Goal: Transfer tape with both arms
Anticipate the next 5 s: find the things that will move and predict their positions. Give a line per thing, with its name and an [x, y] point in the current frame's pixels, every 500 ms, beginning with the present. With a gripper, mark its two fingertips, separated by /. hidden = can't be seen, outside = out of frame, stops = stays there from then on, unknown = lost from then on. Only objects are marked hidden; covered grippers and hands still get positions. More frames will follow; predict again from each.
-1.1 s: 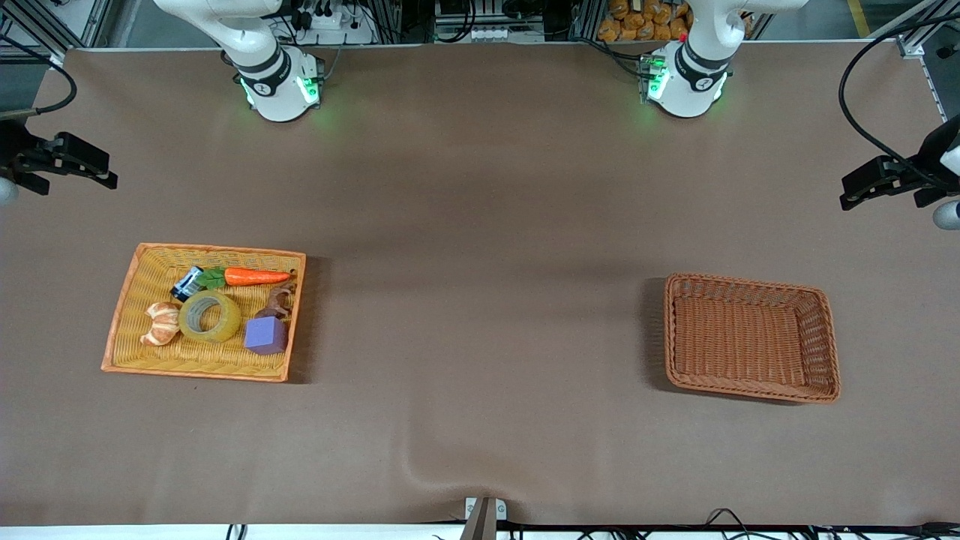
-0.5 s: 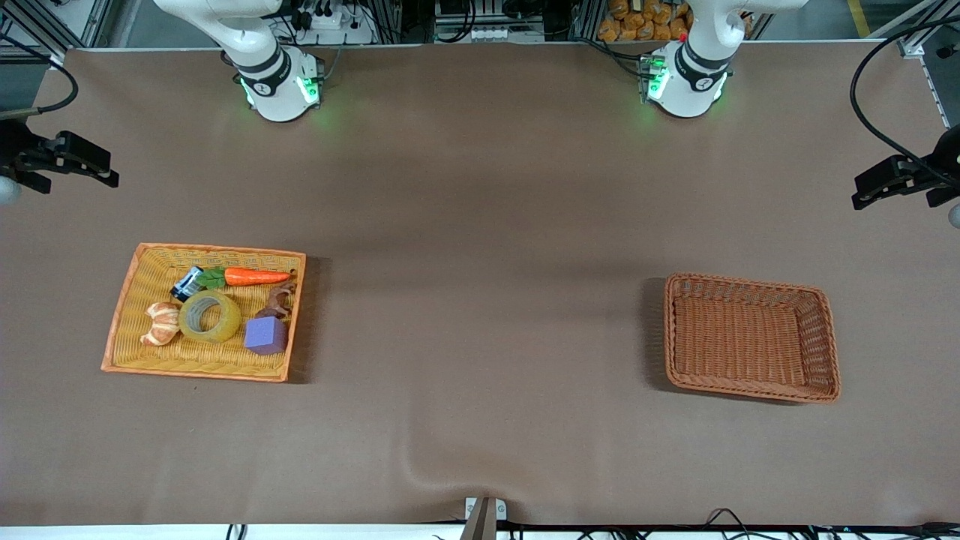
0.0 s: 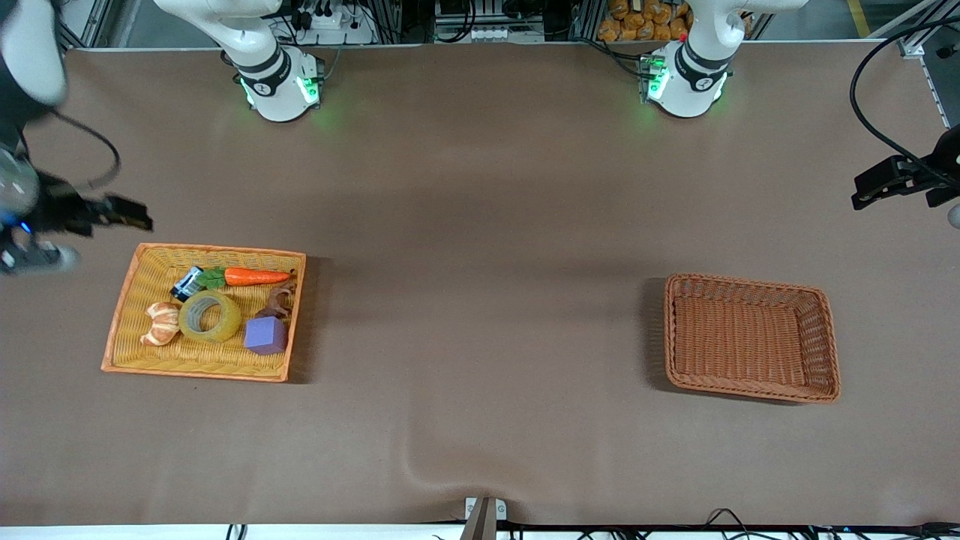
yellow tape roll: [210, 316] [210, 316] [210, 316] [210, 316] [208, 317] [184, 319] [236, 328] [327, 318] [425, 303] [480, 317] [484, 321]
robot's left gripper: [857, 204]/[926, 201] [867, 205]/[936, 200] [850, 228]/[916, 224] [841, 241]/[906, 237] [823, 258]/[885, 255] [814, 257]/[877, 257] [820, 253]/[884, 253] [793, 253]/[855, 255] [769, 257]/[830, 259] [712, 276]/[768, 275] [647, 315]/[698, 310]
robot's right gripper: [95, 231]/[150, 226] [151, 298]/[196, 291] [186, 316]/[226, 307] [203, 311]/[240, 302] [220, 311]/[234, 308] [200, 309]/[209, 307] [230, 312]/[240, 307] [354, 300]/[365, 298] [438, 292]/[448, 293] [477, 296]/[493, 304] [445, 308]/[481, 326]

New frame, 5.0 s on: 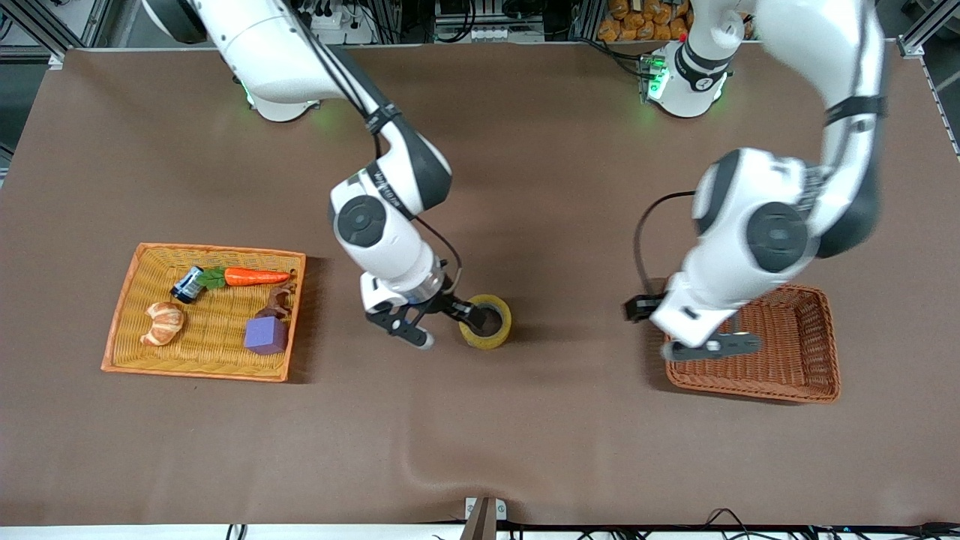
yellow tape roll: [485, 321] [485, 321] [485, 321] [511, 326] [572, 336] [635, 346] [764, 339] [751, 330] stops
robot's left gripper: [634, 319]/[684, 313] [512, 335]/[556, 331] [481, 321]/[520, 318] [490, 321]/[509, 320] [518, 339]/[528, 338] [659, 346]/[671, 344] [788, 340]/[799, 339] [765, 340]/[788, 339] [819, 341]/[875, 340] [849, 283]/[909, 281] [864, 252]/[928, 250]
robot's right gripper: [437, 309]/[475, 326] [298, 317]/[343, 316] [143, 293]/[192, 283] [63, 225]/[122, 217] [53, 209]/[112, 205] [50, 207]/[110, 202] stops

